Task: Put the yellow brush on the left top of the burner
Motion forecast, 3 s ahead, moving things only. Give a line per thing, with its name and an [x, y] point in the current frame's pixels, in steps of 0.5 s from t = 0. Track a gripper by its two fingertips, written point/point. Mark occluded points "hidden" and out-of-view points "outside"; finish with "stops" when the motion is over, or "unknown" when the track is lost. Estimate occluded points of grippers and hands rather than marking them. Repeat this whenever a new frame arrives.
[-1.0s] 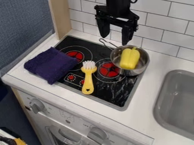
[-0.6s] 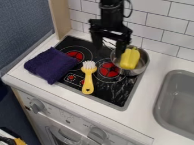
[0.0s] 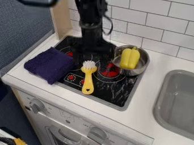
yellow brush with white bristles: [89, 76] [89, 76] [87, 71] [84, 57] [81, 42] [77, 42] [73, 42]
black robot gripper: [76, 65]/[103, 68] [76, 79]/[100, 83] [75, 74]/[97, 78] [75, 59]/[92, 62] [75, 44]/[87, 46] [72, 43]/[83, 45] [69, 42]/[79, 44]

